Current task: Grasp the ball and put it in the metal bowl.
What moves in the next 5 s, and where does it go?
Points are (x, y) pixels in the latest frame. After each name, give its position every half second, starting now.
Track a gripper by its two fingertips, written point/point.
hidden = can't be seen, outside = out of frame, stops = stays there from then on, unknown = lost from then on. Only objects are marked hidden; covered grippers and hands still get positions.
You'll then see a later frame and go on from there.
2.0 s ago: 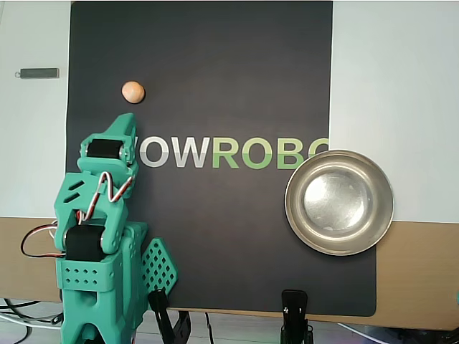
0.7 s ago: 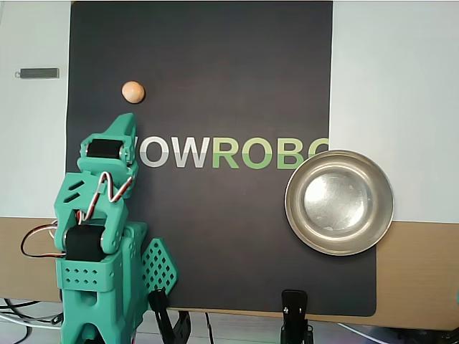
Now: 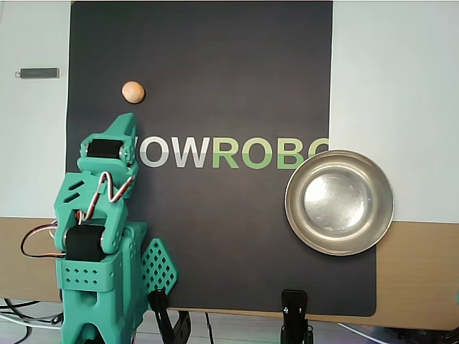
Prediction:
teal gripper: (129, 119)/(127, 114) (129, 119)/(127, 114) (129, 119)/(127, 114) (129, 119)/(127, 114) (129, 119)/(127, 114) (128, 118)/(126, 113) (124, 112)/(122, 107) (109, 113)/(107, 107) (100, 105)/(99, 99) (98, 102)/(97, 96) (102, 101)/(101, 95)

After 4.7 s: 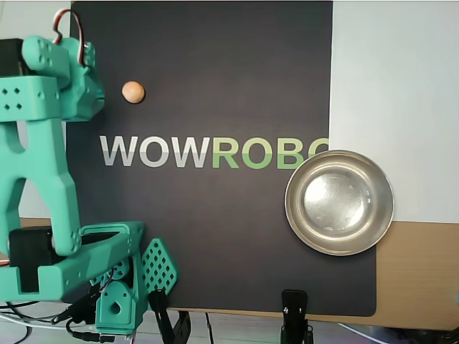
teal gripper: (99, 102)/(98, 96) (103, 100)/(103, 94) (108, 98)/(107, 92) (111, 96)/(110, 90) (114, 93)/(112, 87) (114, 84)/(113, 78) (116, 84)/(115, 78) (118, 85)/(116, 80) (119, 84)/(118, 79) (122, 84)/(121, 78) (126, 86)/(124, 79)

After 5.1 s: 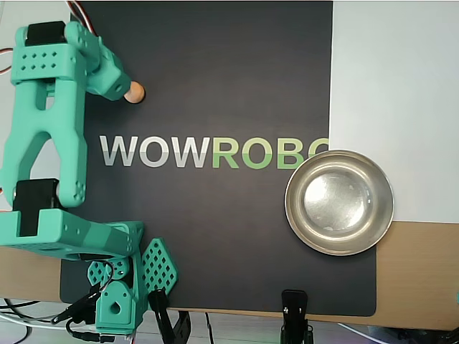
teal gripper: (126, 86)/(125, 80) (125, 92)/(123, 80) (125, 93)/(122, 79) (125, 93)/(122, 77) (125, 93)/(122, 77) (125, 93)/(122, 77) (134, 95)/(129, 77) (136, 96)/(131, 77) stops

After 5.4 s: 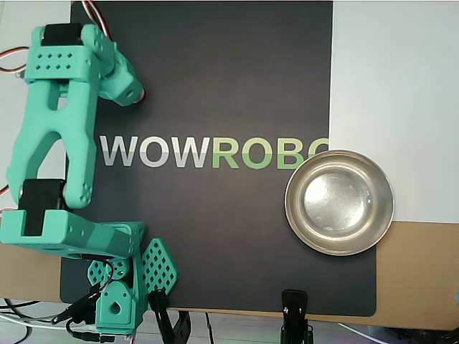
orange ball: (133, 92) (135, 94) (135, 94) (135, 94) (135, 94) (135, 94) (135, 94) (135, 94) (134, 92) (127, 87) (133, 75)
teal gripper: (136, 97)/(131, 78) (138, 100)/(133, 81) (138, 100)/(133, 81) (138, 100)/(133, 81) (138, 100)/(133, 81) (138, 100)/(133, 82) (138, 101)/(134, 83) (137, 101)/(134, 83) (135, 101)/(132, 82) (128, 96)/(126, 77) (131, 85)/(132, 64)

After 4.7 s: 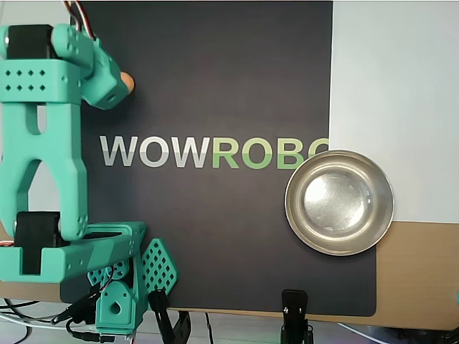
orange ball: (123, 83) (140, 69) (166, 82) (194, 94) hidden hidden hidden hidden hidden hidden hidden
teal gripper: (123, 93)/(121, 73) (136, 80)/(138, 58) (161, 92)/(166, 71) (187, 103)/(198, 83) (230, 135)/(244, 119) (273, 167)/(291, 155) (316, 199)/(337, 191) (325, 194)/(346, 187) (330, 194)/(350, 187) (331, 196)/(351, 189) (331, 198)/(352, 191)

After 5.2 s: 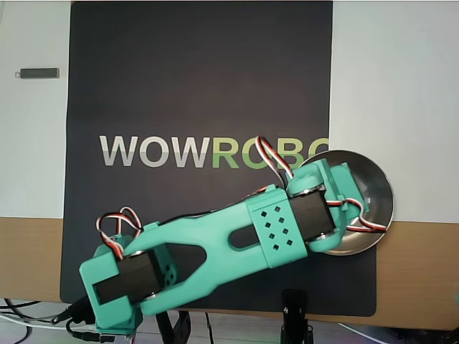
teal gripper: (331, 198)/(352, 191) (331, 198)/(353, 191) (332, 199)/(357, 190) (332, 200)/(363, 189) (332, 201)/(362, 191) (333, 202)/(358, 193) (330, 199)/(353, 190) (305, 175)/(325, 164) (242, 129)/(257, 112) (178, 116)/(184, 96) (127, 106)/(126, 83)

